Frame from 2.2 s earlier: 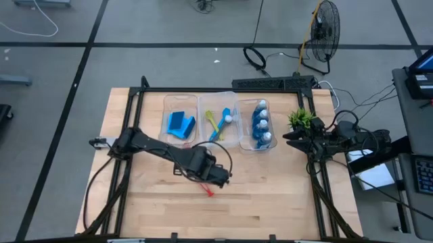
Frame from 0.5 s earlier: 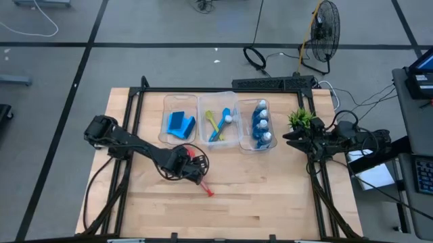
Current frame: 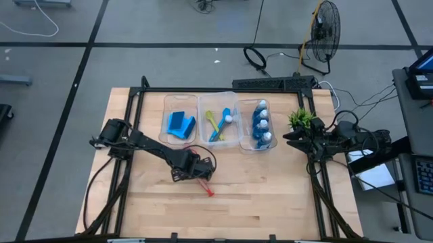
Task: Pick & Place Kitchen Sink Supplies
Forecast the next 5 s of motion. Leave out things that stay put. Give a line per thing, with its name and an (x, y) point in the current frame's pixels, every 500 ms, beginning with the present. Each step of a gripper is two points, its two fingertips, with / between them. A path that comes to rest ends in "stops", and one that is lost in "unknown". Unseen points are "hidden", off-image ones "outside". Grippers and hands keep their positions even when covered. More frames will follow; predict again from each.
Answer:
red dish brush: (199, 172) (198, 173) (200, 177) (203, 181) (203, 183) (200, 184) (201, 170) (210, 135) (218, 107) (220, 108) (222, 111)
robot's left gripper: (191, 176)/(202, 172) (193, 176)/(195, 176) (185, 187)/(187, 186) (194, 183)/(195, 183) (213, 184)/(213, 186) (208, 186)/(207, 190) (214, 166)/(215, 168) (221, 133)/(223, 134) (219, 102)/(220, 103) (220, 105)/(221, 105) (221, 111)/(222, 112)

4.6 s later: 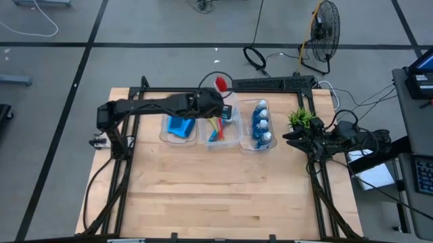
red dish brush: (221, 108) (222, 111) (225, 117) (224, 116) (223, 117) (223, 118) stops
robot's left gripper: (220, 107)/(222, 107) (221, 113)/(223, 113) (224, 118)/(225, 119) (223, 116)/(225, 118) (219, 117)/(224, 120) (218, 117)/(226, 124) (220, 116)/(225, 121) (221, 119)/(227, 124) (220, 115)/(227, 121) (218, 109)/(225, 115) (209, 126)/(215, 134)

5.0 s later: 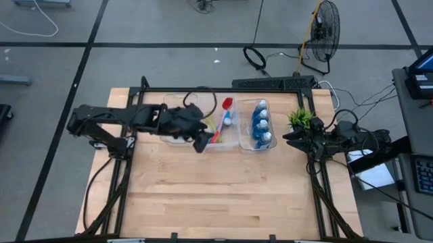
robot's left gripper: (209, 126)/(215, 134) (203, 137)/(207, 142) (204, 140)/(205, 141) (203, 142)/(204, 145) (178, 127)/(179, 131) (159, 128)/(158, 131) (157, 138)/(157, 141) (149, 138)/(148, 142) stops
robot's right gripper: (286, 142)/(283, 137) (286, 142)/(283, 137) (286, 142)/(283, 137) (286, 142)/(283, 137) (285, 143)/(282, 137) (285, 143)/(283, 137) (286, 143)/(283, 136) (286, 143)/(283, 136) (279, 147)/(277, 140) (277, 151)/(274, 145) (272, 154)/(270, 147)

